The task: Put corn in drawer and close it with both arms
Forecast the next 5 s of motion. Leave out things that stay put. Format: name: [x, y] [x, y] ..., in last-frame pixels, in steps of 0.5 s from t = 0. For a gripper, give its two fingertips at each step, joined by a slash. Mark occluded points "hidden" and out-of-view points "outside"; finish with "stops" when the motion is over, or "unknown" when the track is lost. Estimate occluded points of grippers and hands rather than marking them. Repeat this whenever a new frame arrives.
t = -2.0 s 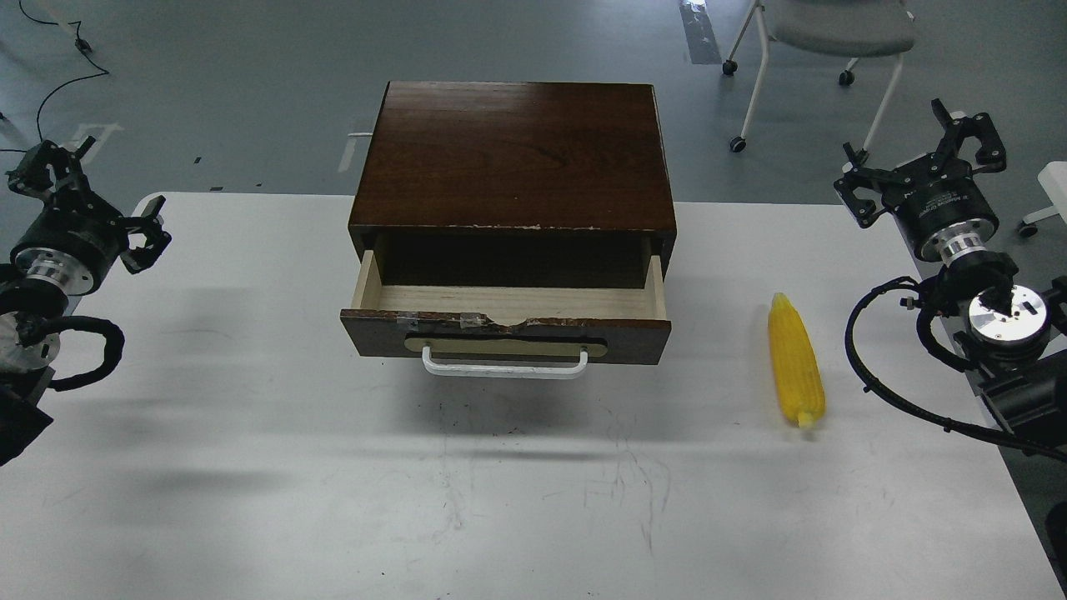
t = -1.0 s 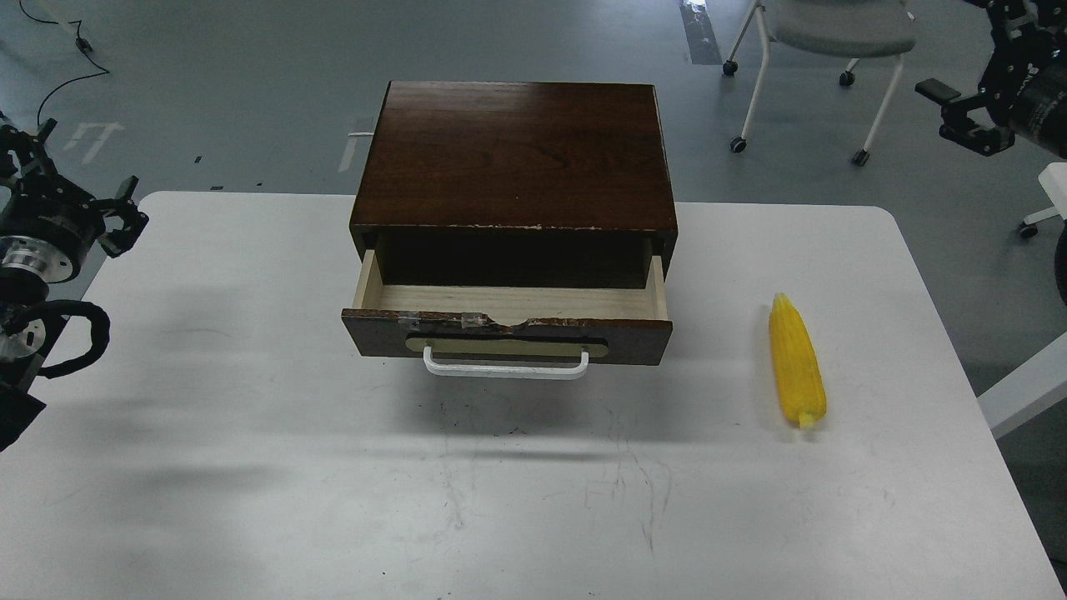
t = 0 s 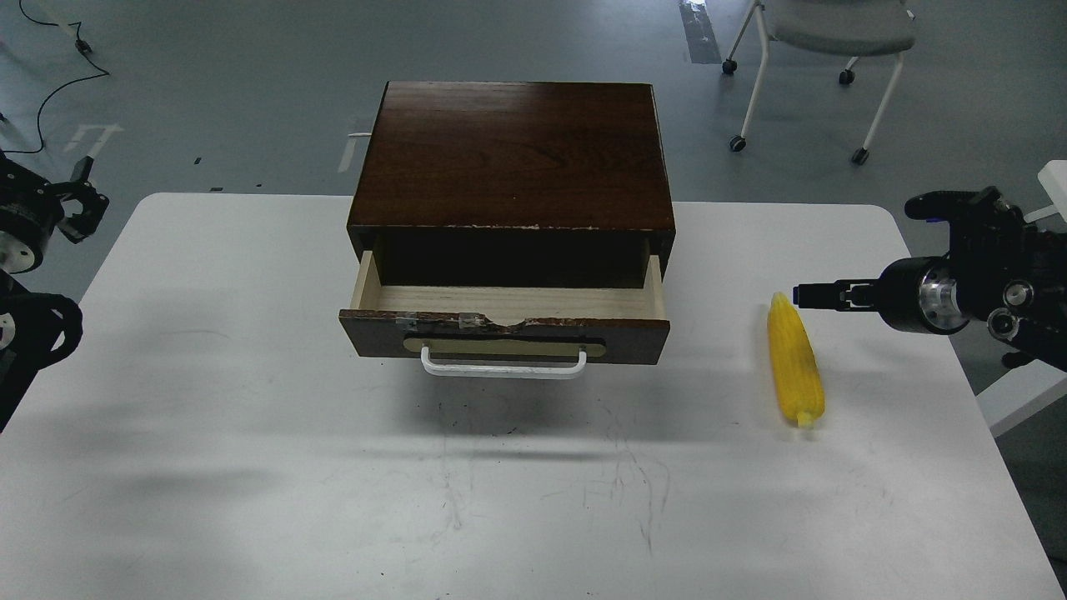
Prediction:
yellow corn cob: [795, 360] [794, 360] [739, 289] [647, 174] [528, 134] [524, 210] [520, 285] stops
robot's left gripper: outside/[71, 152] outside/[68, 152] outside/[58, 151] outside/[49, 151] outside/[22, 145] outside/[5, 141] outside/[6, 140] outside/[18, 144] [115, 40]/[179, 116] [338, 96]/[340, 108] [461, 305]/[461, 305]
robot's right gripper: [797, 293]/[858, 295] [770, 341]/[800, 342] [806, 317]/[810, 317] [799, 59]/[799, 59] [525, 135]/[525, 134] [523, 274]/[531, 229] [519, 303]/[532, 233] [462, 162]/[510, 96] outside outside [1012, 52]/[922, 104]

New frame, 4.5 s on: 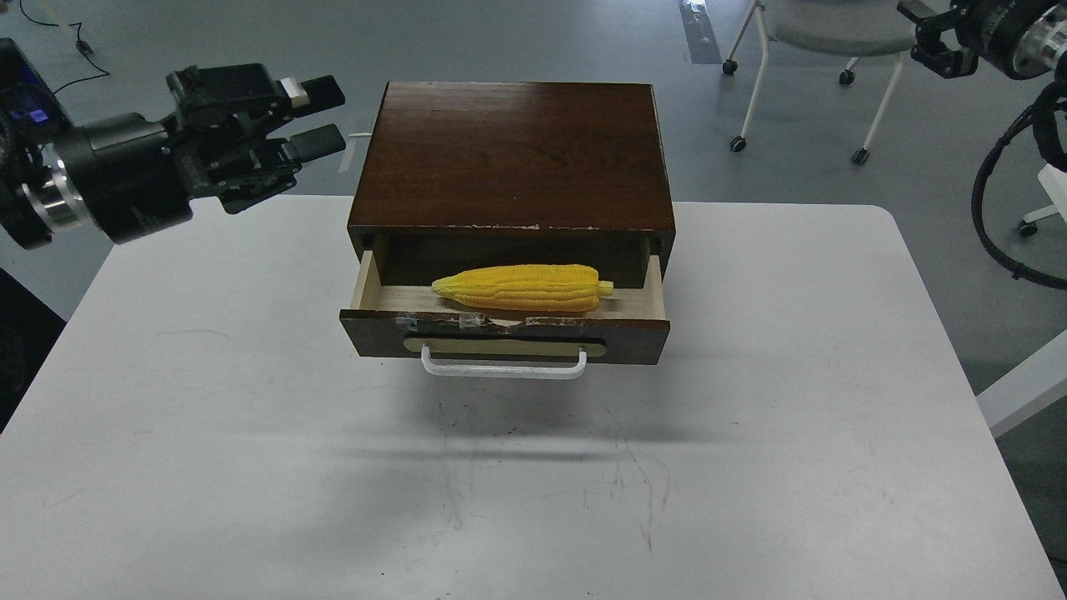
yellow corn cob: [523, 287] [523, 287] [523, 287] [523, 283] [523, 274] [523, 255] [523, 247] hidden hidden hidden hidden
wooden drawer with white handle: [507, 307] [507, 307] [507, 307] [507, 303] [507, 294] [509, 278] [509, 268] [510, 260] stops
robot's left gripper: [340, 97]/[341, 109] [461, 307]/[461, 307] [505, 414]/[505, 414] [489, 399]/[489, 399] [474, 362]/[474, 362] [465, 334]/[465, 334] [447, 313]/[447, 313] [449, 300]/[449, 300] [454, 288]/[454, 288] [489, 272]/[489, 272] [400, 8]/[396, 61]
robot's right gripper: outside [1010, 53]/[920, 105] [980, 100]/[894, 138] [982, 109]/[897, 146] [978, 108]/[893, 146] [985, 101]/[898, 139] [988, 99]/[901, 137] [988, 98]/[901, 136] [989, 98]/[902, 136] [993, 97]/[905, 135] [1008, 87]/[919, 127]

